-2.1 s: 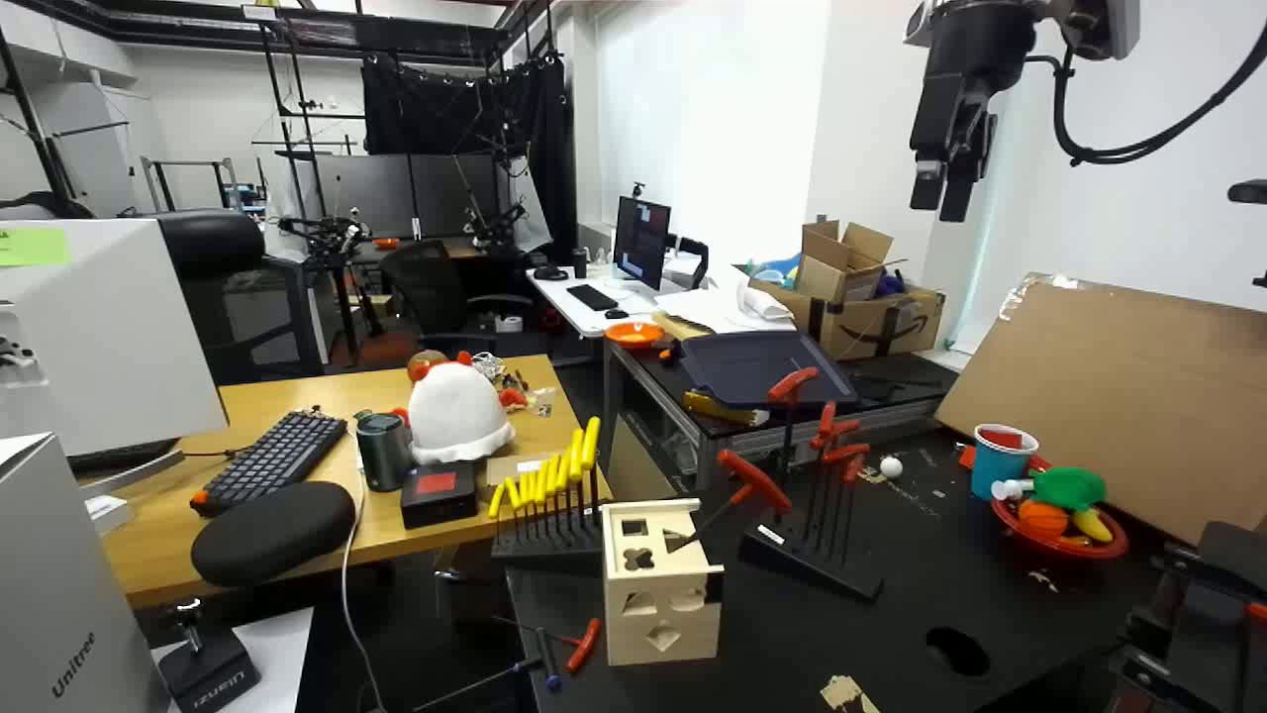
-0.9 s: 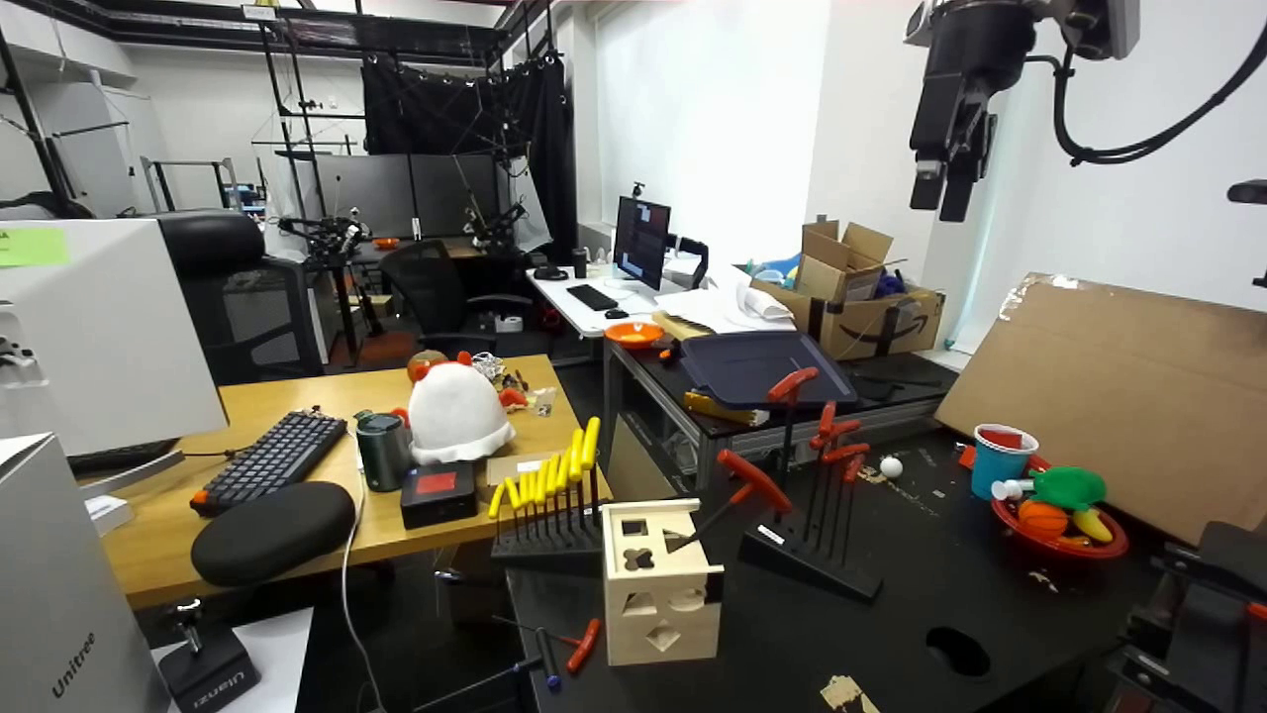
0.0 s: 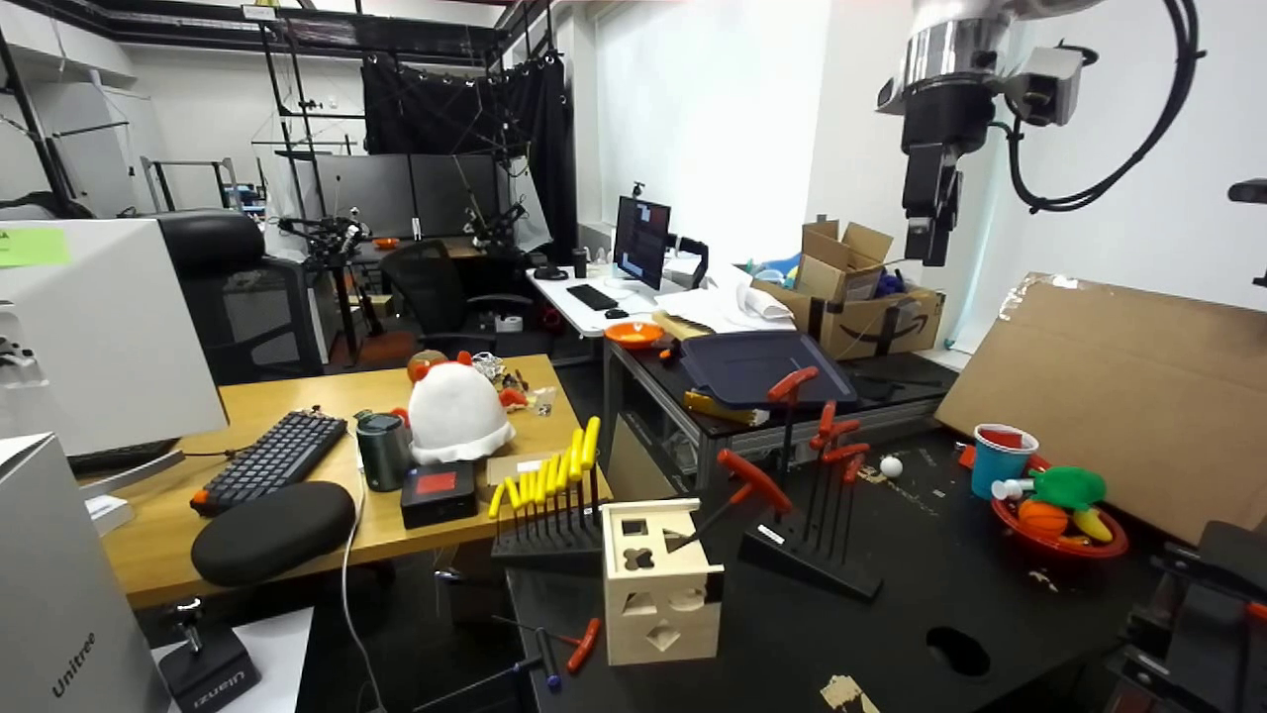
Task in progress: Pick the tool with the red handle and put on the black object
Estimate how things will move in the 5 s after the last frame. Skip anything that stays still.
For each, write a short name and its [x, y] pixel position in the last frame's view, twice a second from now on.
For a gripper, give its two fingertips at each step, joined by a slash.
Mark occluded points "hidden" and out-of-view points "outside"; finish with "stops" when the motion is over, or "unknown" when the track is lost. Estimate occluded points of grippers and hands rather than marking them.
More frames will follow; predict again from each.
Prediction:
gripper: [929, 266]/[915, 260] [866, 326]/[872, 319] [803, 366]/[820, 355] [775, 379]/[797, 369] [755, 362]/[779, 353] [733, 409]/[746, 406] [720, 417]/[726, 419] [720, 416]/[727, 418] [698, 413]/[703, 419] [680, 399]/[679, 410] [697, 406]/[692, 424]

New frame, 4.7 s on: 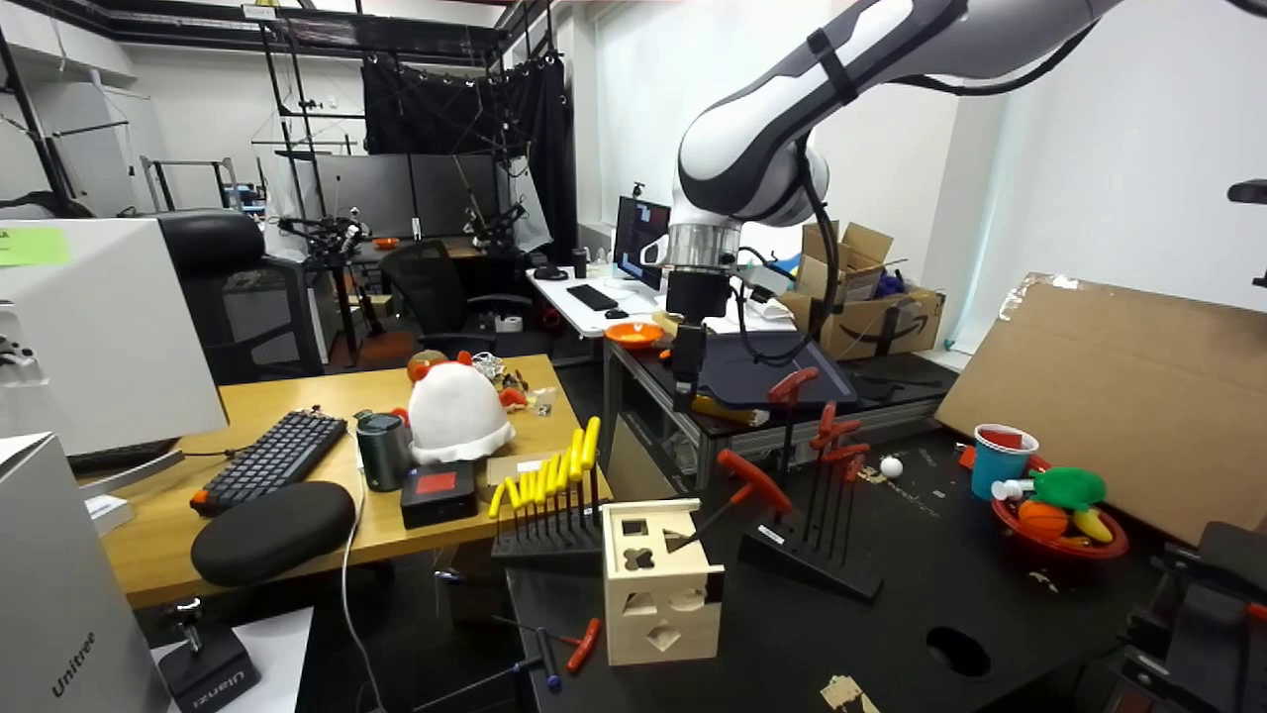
gripper: [686, 399]/[681, 413] [718, 418]/[717, 442] [753, 441]/[755, 474] [763, 465]/[766, 502] [775, 462]/[774, 503] [775, 468]/[765, 508] [767, 462]/[755, 501] [767, 463]/[755, 501] [767, 463]/[755, 501] [773, 463]/[763, 501] [762, 456]/[756, 494]

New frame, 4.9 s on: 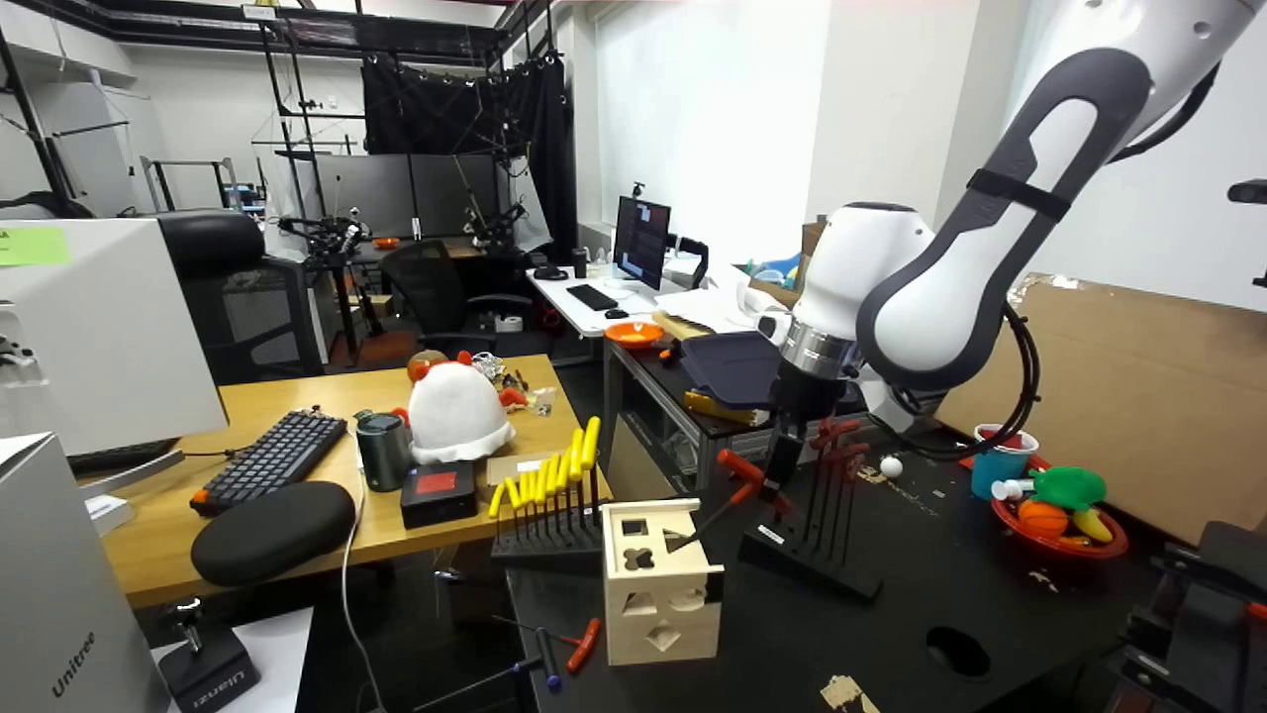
gripper: [772, 458]/[765, 496] [747, 461]/[743, 497] [754, 457]/[752, 493] [750, 462]/[750, 499] [750, 463]/[749, 499] [755, 463]/[752, 498] [751, 451]/[749, 487] [747, 443]/[747, 480] [749, 458]/[751, 495] [750, 469]/[753, 507] [750, 471]/[753, 508]

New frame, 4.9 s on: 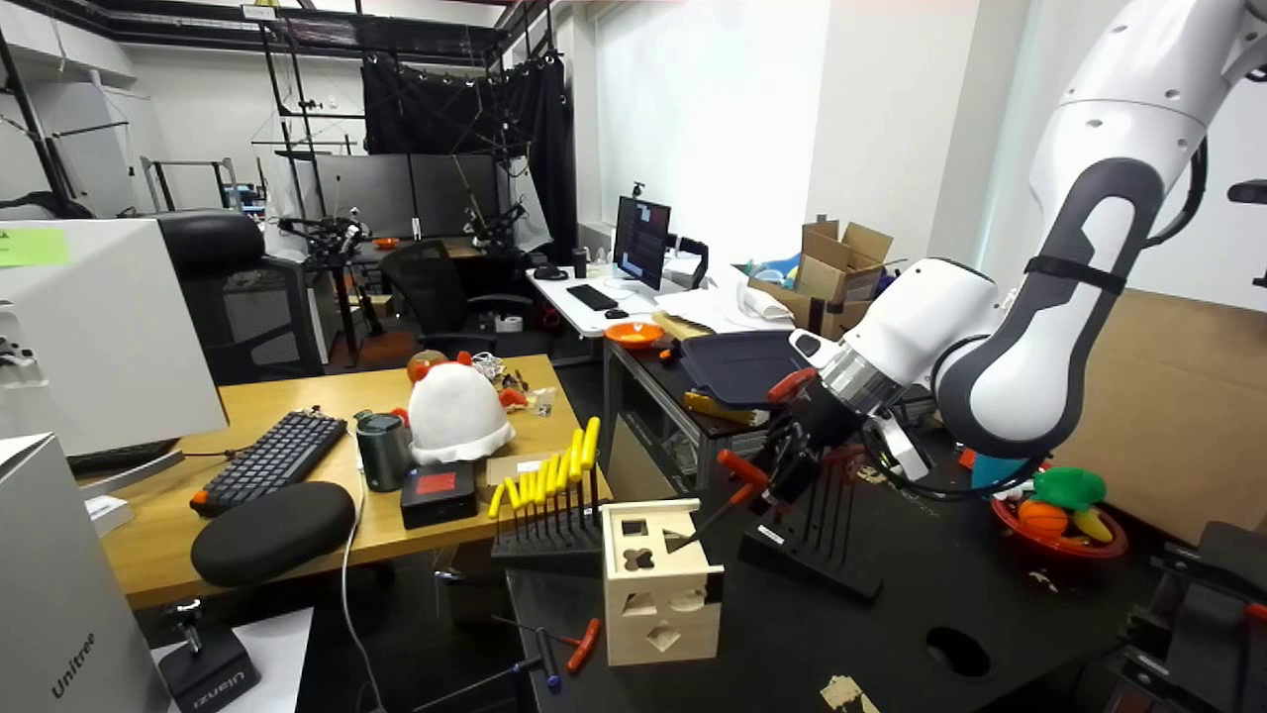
red T-handle hex key: [726, 501] [727, 505] [728, 509] [726, 506] [717, 486] [718, 453] [725, 420] [733, 389] [749, 364] [764, 353] [776, 356]
wooden shape-sorter box: [661, 582] [660, 583] [659, 584] [659, 584] [659, 584] [661, 582] [670, 571] [677, 562] stops
gripper: [751, 470]/[753, 508] [746, 482]/[747, 505] [744, 489]/[745, 499] [740, 487]/[741, 497] [724, 463]/[727, 473] [725, 421]/[729, 431] [733, 380]/[737, 389] [736, 355]/[740, 364] [754, 325]/[759, 333] [756, 315]/[765, 321] [775, 326]/[787, 330]

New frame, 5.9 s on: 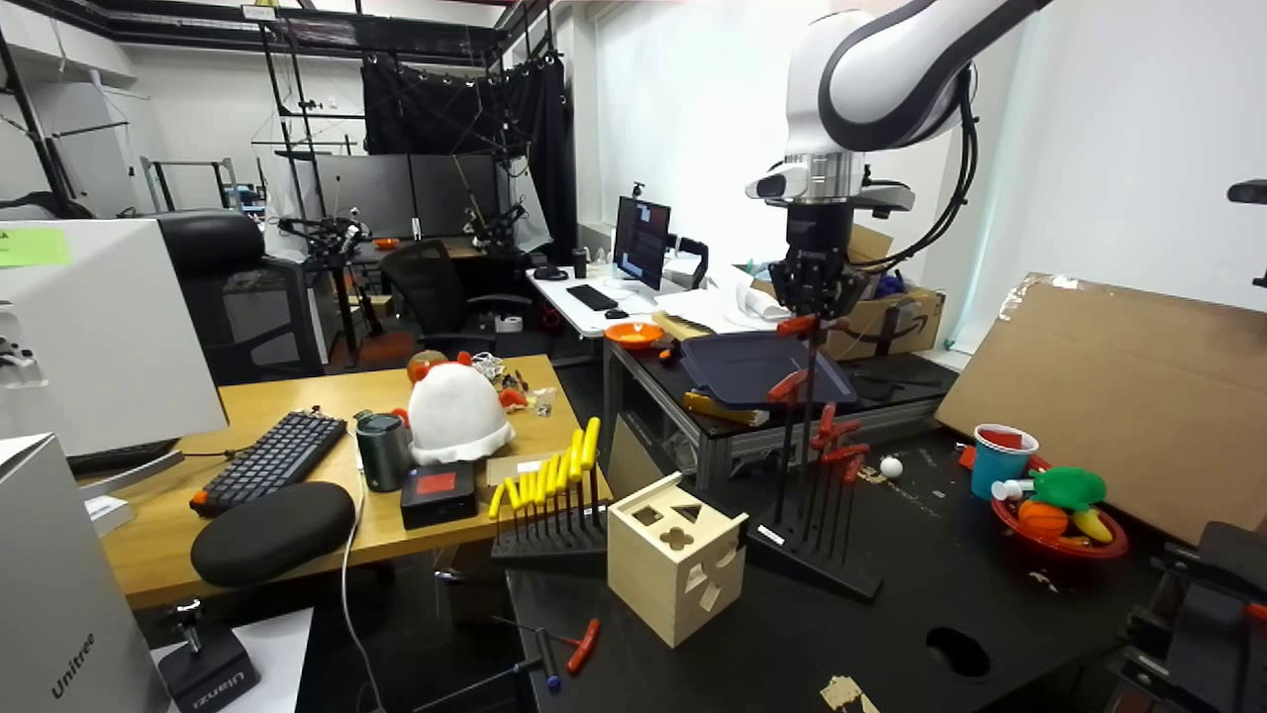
red T-handle hex key: [812, 370] [806, 384] [802, 397] [802, 403] [802, 410] [802, 413] [803, 416] [804, 418] [802, 418] [801, 417] [794, 405]
gripper: [802, 339]/[816, 343] [789, 355]/[803, 360] [789, 371]/[803, 376] [788, 381]/[802, 386] [795, 381]/[809, 386] [803, 387]/[817, 392] [803, 385]/[817, 389] [798, 382]/[812, 387] [795, 381]/[809, 386] stops

